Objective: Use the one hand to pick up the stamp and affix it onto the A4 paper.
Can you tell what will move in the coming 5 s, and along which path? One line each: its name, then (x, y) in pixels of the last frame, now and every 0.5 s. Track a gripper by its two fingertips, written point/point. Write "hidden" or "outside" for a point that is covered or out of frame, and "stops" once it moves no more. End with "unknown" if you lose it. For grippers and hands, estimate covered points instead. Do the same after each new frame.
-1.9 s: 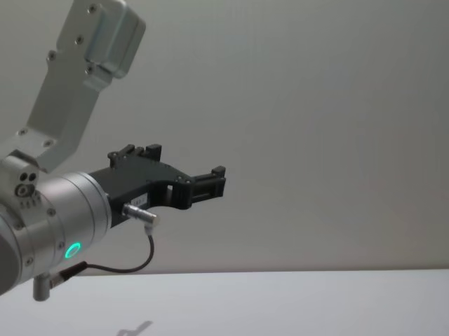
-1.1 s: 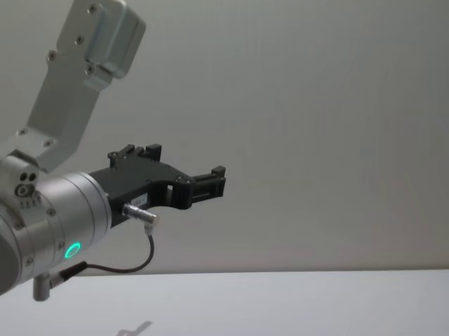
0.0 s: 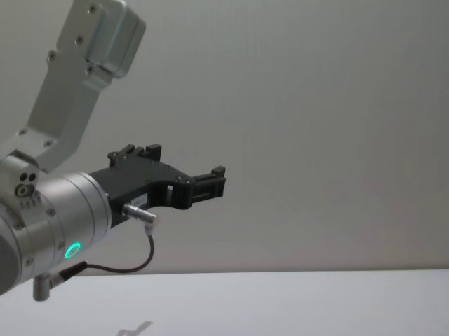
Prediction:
brown wooden stamp: hidden hidden hidden hidden hidden (393, 297) (368, 319) hidden hidden hidden hidden
right gripper: outside outside outside outside outside (386, 300)/(412, 293) (363, 322)/(389, 319) outside outside outside outside

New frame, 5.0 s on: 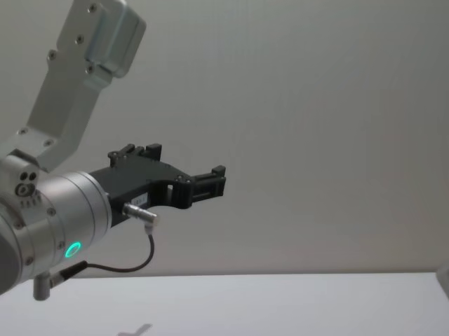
brown wooden stamp: hidden hidden hidden (311, 321) (350, 309) (399, 294) (448, 279) hidden hidden hidden hidden

